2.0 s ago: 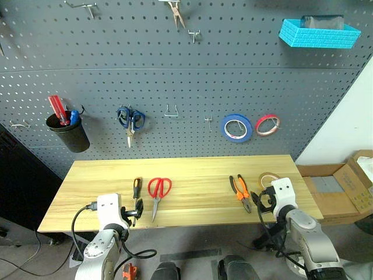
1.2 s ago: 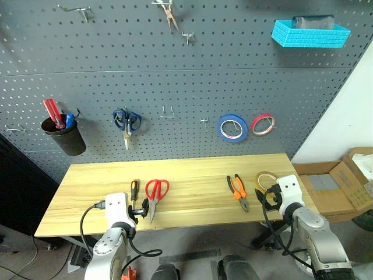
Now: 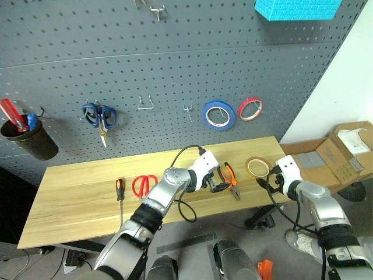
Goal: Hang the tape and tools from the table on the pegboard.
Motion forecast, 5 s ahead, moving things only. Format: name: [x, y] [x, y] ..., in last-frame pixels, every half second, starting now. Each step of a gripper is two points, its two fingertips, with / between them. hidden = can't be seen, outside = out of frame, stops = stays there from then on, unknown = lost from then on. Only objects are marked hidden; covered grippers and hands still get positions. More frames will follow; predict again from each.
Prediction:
yellow tape roll: [258, 167] [255, 158] [257, 157] [258, 158] [245, 151] [216, 140] [195, 133] [205, 129] [196, 123] [196, 114] [195, 112]
orange and black pliers: [230, 181] [227, 173] [228, 171] [228, 171] [229, 176] [232, 186] [236, 191] [237, 192] [233, 184] [233, 176] [231, 175]
red-handled scissors: [144, 194] [138, 190] [139, 188] [139, 187] [142, 190] [147, 195] [153, 196] [155, 196] [149, 195] [147, 189] [146, 188]
black and orange screwdriver: [121, 200] [114, 197] [114, 196] [114, 194] [117, 197] [124, 199] [131, 199] [133, 199] [126, 199] [125, 194] [123, 194]
left gripper: [213, 168]/[231, 184] [212, 166]/[228, 183] [209, 166]/[226, 181] [210, 163]/[227, 178] [194, 164]/[214, 178] [163, 163]/[184, 171] [147, 146]/[170, 151] [154, 145]/[177, 150] [173, 181]/[191, 198] stops
right gripper: [256, 178]/[279, 166] [240, 172]/[262, 159] [242, 170]/[260, 159] [246, 167]/[258, 160] [235, 162]/[241, 158] [204, 153]/[209, 149] [187, 148]/[192, 143] [194, 157]/[215, 146] [219, 170]/[237, 159] [223, 173]/[240, 163] [225, 174]/[236, 168]

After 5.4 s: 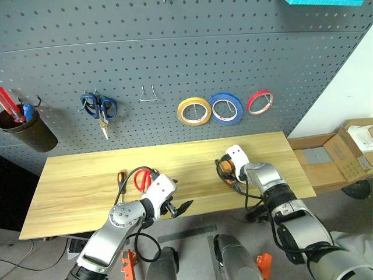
yellow tape roll: [194, 111] [202, 114] [210, 115] [213, 108] [218, 104] [220, 104] [221, 104] [221, 104] [221, 105] [212, 106] [207, 107]
orange and black pliers: [230, 173] [183, 119] [163, 71] [173, 50] [179, 44] [184, 49] [184, 53] [176, 67] [175, 70] [167, 74] [163, 77]
red-handled scissors: [145, 188] [151, 186] [156, 185] [156, 180] [159, 175] [160, 175] [161, 174] [160, 175] [160, 175] [156, 178] [155, 179]
black and orange screwdriver: [122, 194] [128, 191] [133, 188] [132, 182] [135, 177] [137, 177] [138, 176] [137, 177] [136, 177] [132, 181] [130, 183]
left gripper: [177, 181]/[194, 200] [164, 168]/[185, 179] [141, 134]/[168, 138] [135, 114]/[163, 122] [125, 120]/[152, 128] [117, 124]/[146, 131] [114, 124]/[142, 131] [111, 124]/[140, 131] [121, 121]/[149, 128] [132, 160]/[160, 162] [136, 177]/[161, 178]
right gripper: [226, 174]/[233, 171] [174, 123]/[188, 113] [151, 74]/[169, 66] [161, 51]/[176, 49] [166, 43]/[183, 45] [170, 46]/[186, 48] [171, 51]/[188, 53] [162, 70]/[185, 64] [164, 104]/[189, 92] [181, 176]/[192, 152] [183, 198]/[190, 170]

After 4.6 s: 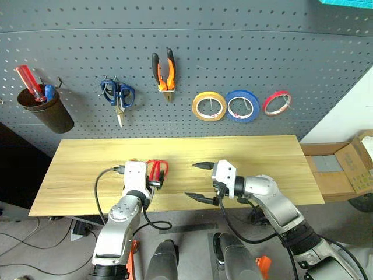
yellow tape roll: [209, 106] [207, 108] [204, 109] [205, 113] [206, 118] [208, 125] [208, 126] [207, 125] [205, 121] [207, 108] [207, 101]
orange and black pliers: [165, 75] [163, 77] [161, 79] [162, 84] [166, 91] [172, 99] [172, 100] [171, 99] [166, 94] [163, 77] [159, 69]
red-handled scissors: [155, 178] [156, 180] [156, 181] [151, 169] [143, 148] [125, 118] [124, 124] [130, 128] [125, 121] [115, 107] [105, 101]
black and orange screwdriver: [131, 181] [130, 183] [129, 185] [130, 188] [132, 192] [136, 194] [136, 194] [135, 194] [133, 192] [130, 184] [128, 180]
left gripper: [134, 170]/[163, 171] [137, 178]/[160, 180] [139, 187]/[158, 189] [140, 179]/[148, 181] [131, 162]/[137, 163] [114, 133]/[120, 135] [117, 140]/[122, 141] [124, 150]/[133, 151] [114, 176]/[143, 176] [103, 171]/[132, 172] [104, 170]/[135, 171]
right gripper: [185, 192]/[192, 165] [183, 199]/[189, 171] [181, 206]/[185, 176] [180, 192]/[186, 162] [183, 171]/[192, 140] [172, 150]/[185, 119] [170, 144]/[184, 115] [171, 148]/[184, 119] [167, 168]/[178, 138] [147, 182]/[157, 152] [150, 178]/[160, 149]

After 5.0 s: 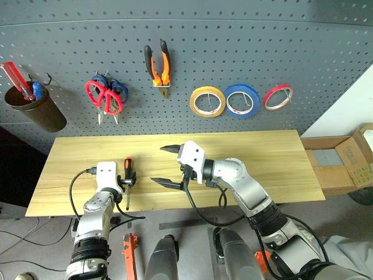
yellow tape roll: [207, 101] [207, 99] [208, 102] [209, 104] [213, 112] [214, 112] [213, 111] [210, 110] [209, 110] [210, 110] [212, 113]
orange and black pliers: [159, 69] [157, 64] [161, 68] [164, 72] [173, 81] [173, 82] [171, 80] [166, 79] [166, 79] [166, 80] [170, 83]
red-handled scissors: [105, 101] [103, 99] [107, 101] [112, 103] [121, 107] [122, 107] [122, 107] [119, 108] [117, 107] [118, 107] [124, 109]
black and orange screwdriver: [128, 180] [127, 178] [117, 169] [106, 160] [32, 83] [34, 50] [34, 45] [32, 66] [25, 84] [41, 93] [52, 95]
left gripper: [104, 170]/[135, 171] [114, 164]/[143, 164] [109, 156]/[129, 156] [105, 147]/[116, 149] [20, 64]/[33, 65] [23, 30]/[34, 31] [26, 29]/[36, 29] [24, 51]/[35, 51] [16, 73]/[27, 72] [16, 76]/[39, 71] [50, 108]/[83, 103]
right gripper: [150, 178]/[160, 149] [149, 179]/[159, 149] [150, 165]/[162, 136] [151, 152]/[165, 124] [115, 94]/[146, 70] [116, 111]/[142, 87] [131, 121]/[154, 97] [124, 128]/[146, 102] [131, 130]/[153, 104] [132, 130]/[154, 104] [171, 144]/[189, 121]

